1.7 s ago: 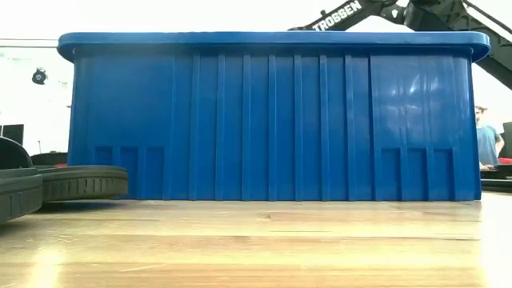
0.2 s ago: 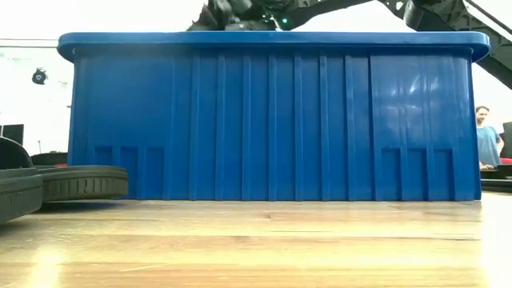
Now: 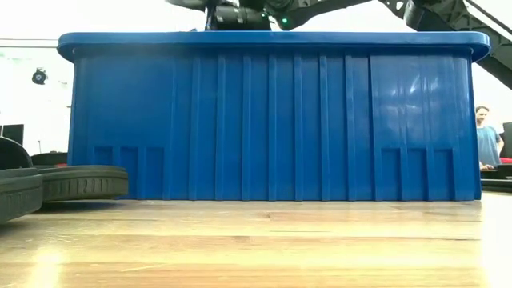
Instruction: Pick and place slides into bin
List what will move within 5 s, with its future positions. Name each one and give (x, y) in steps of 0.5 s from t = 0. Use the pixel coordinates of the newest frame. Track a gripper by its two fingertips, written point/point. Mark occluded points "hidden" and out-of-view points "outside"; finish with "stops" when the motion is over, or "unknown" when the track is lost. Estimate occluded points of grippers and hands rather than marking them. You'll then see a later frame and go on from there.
blue plastic bin: (274, 116) (274, 116) (274, 116) (274, 116) (274, 116) (274, 116) (274, 116) (274, 116) (274, 116) (279, 115) (287, 114)
left gripper: outside outside outside (61, 3)/(64, 2) (65, 7)/(69, 5) (63, 6)/(67, 2) (68, 47)/(71, 44) (59, 71)/(62, 68) (57, 77)/(61, 75) (74, 66)/(79, 62) (95, 45)/(101, 39)
right gripper: (180, 64)/(224, 72) (187, 30)/(247, 34) outside outside outside (376, 21)/(383, 19) (376, 17)/(383, 15) stops

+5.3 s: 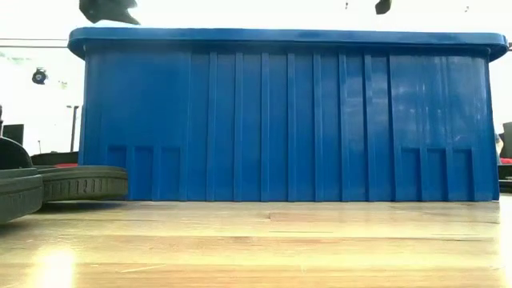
black slide sandal: (67, 171) (67, 171) (67, 171) (67, 171) (67, 171) (67, 171) (67, 171) (67, 171) (67, 167) (68, 162) (65, 157)
left gripper: (136, 25)/(140, 23) (141, 40)/(146, 31) (86, 68)/(90, 65) (66, 106)/(70, 104) (58, 125)/(65, 127) (61, 140)/(78, 143) (70, 150)/(94, 153) (78, 155)/(104, 157) (85, 158)/(103, 160) (89, 159)/(97, 160) (88, 154)/(94, 155)

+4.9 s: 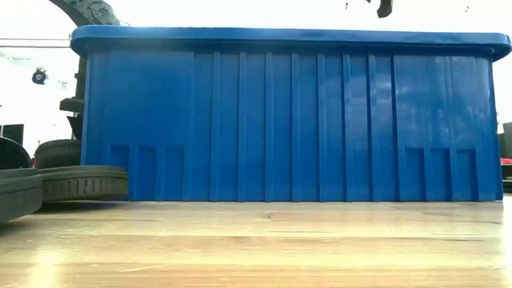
black slide sandal: (67, 161) (58, 144) (52, 128) (47, 111) (55, 83) (87, 61) (129, 51) (163, 42) (190, 38) hidden hidden
left gripper: (86, 157)/(93, 158) (94, 143)/(99, 142) (90, 130)/(95, 128) (83, 108)/(89, 106) (86, 81)/(92, 79) (103, 55)/(109, 54) (134, 40)/(140, 39) (171, 30)/(177, 29) (206, 34)/(212, 32) (226, 67)/(233, 66) (238, 82)/(245, 81)

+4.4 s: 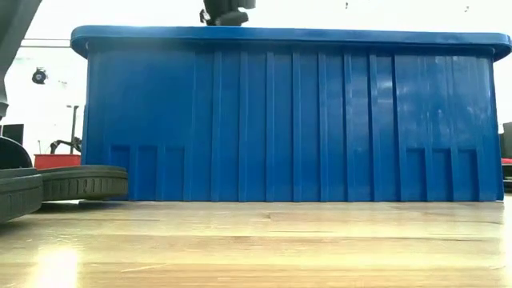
left gripper: (224, 64)/(230, 63) (236, 79)/(242, 78) (248, 93)/(254, 93) (260, 108)/(266, 107) (259, 128)/(266, 128) (256, 141)/(262, 140) (253, 145)/(261, 144) (248, 147)/(265, 147) (243, 140)/(269, 140) stops

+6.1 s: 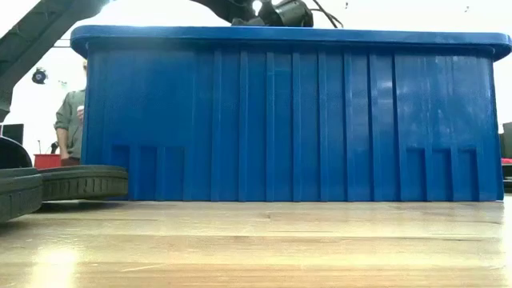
left gripper: (242, 134)/(270, 134) (240, 134)/(269, 134) (244, 128)/(273, 128) (248, 138)/(277, 138) (249, 146)/(278, 146) (249, 150)/(278, 150) (247, 153)/(276, 153) (246, 151)/(275, 151) (246, 144)/(276, 144) (249, 118)/(281, 116) (255, 76)/(289, 71)

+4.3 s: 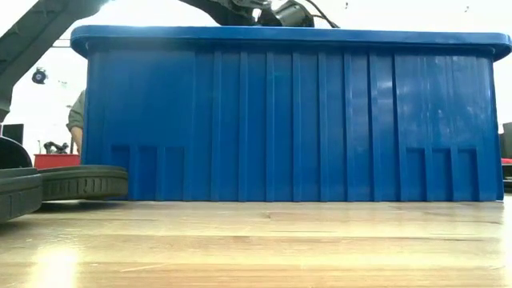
left gripper: (246, 134)/(278, 134) (252, 93)/(286, 89) (251, 46)/(292, 41) (242, 14)/(294, 8) outside outside outside outside (20, 2)/(31, 2) outside outside

